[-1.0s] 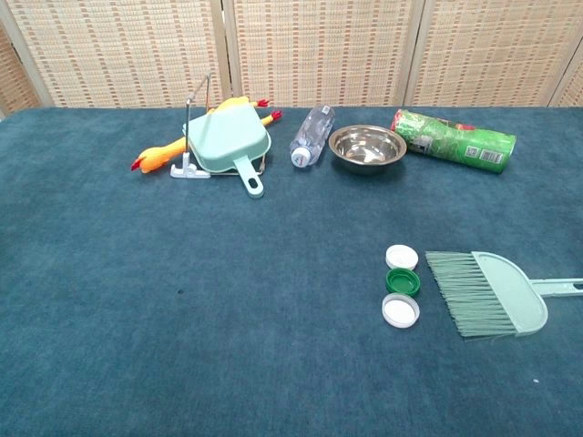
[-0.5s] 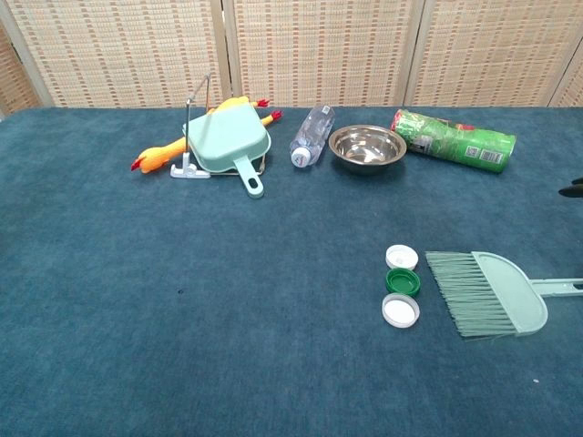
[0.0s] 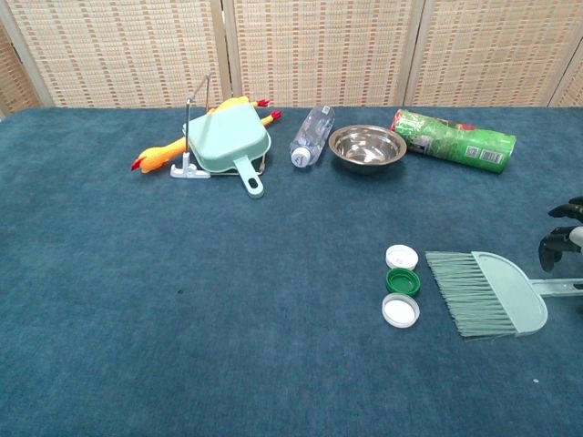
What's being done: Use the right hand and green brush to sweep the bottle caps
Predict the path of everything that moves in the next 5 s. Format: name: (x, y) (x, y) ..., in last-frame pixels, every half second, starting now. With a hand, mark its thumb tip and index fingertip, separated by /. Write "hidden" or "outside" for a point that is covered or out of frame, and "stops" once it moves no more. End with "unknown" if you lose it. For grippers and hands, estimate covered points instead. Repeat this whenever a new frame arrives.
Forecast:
mint green hand brush: (497, 293) (496, 293) (485, 289) (490, 271) (474, 235) (404, 290) (412, 271) (447, 250) (518, 224) (564, 191) (504, 181)
small white bottle cap: (402, 258) (402, 258) (398, 258) (397, 258) (397, 258) hidden hidden hidden (471, 215) (474, 212) hidden
green bottle cap: (403, 282) (403, 282) (403, 282) (403, 282) (403, 282) hidden hidden hidden hidden (528, 215) (528, 215)
large translucent white bottle cap: (401, 310) (401, 310) (401, 310) (401, 310) (401, 310) hidden hidden (414, 298) (410, 305) stops
right five-fingered robot hand: (579, 309)/(547, 269) (563, 301)/(544, 277) (551, 299)/(535, 279) (556, 273)/(540, 253) (546, 223)/(526, 202) (462, 239)/(442, 223) (442, 229)/(428, 214) (476, 211)/(461, 197) (547, 187)/(531, 174) (579, 149)/(576, 136) (548, 142)/(531, 127)

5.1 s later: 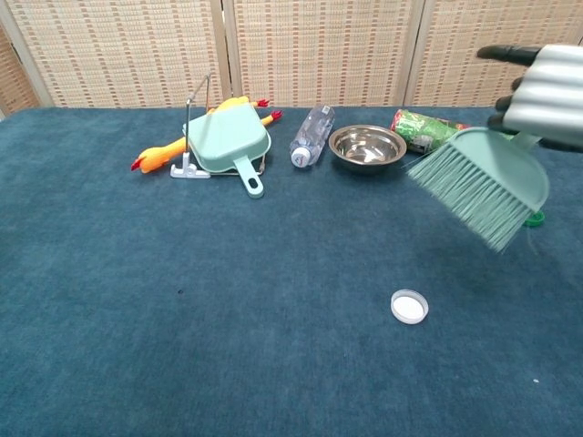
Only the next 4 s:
mint green hand brush: (486, 180) (430, 261) (429, 265) (467, 237) (527, 209) (553, 180) (520, 170) (501, 182) (528, 173)
large translucent white bottle cap: (409, 307) hidden hidden (467, 263) (506, 246) (546, 228) (547, 228) (553, 227) (567, 225)
right five-fingered robot hand: (539, 142)/(517, 127) (461, 213)/(442, 202) (450, 220)/(432, 209) (486, 196)/(469, 187) (547, 171)/(531, 162) (581, 142)/(568, 132) (559, 134)/(541, 124) (537, 149)/(519, 138) (568, 137)/(551, 127)

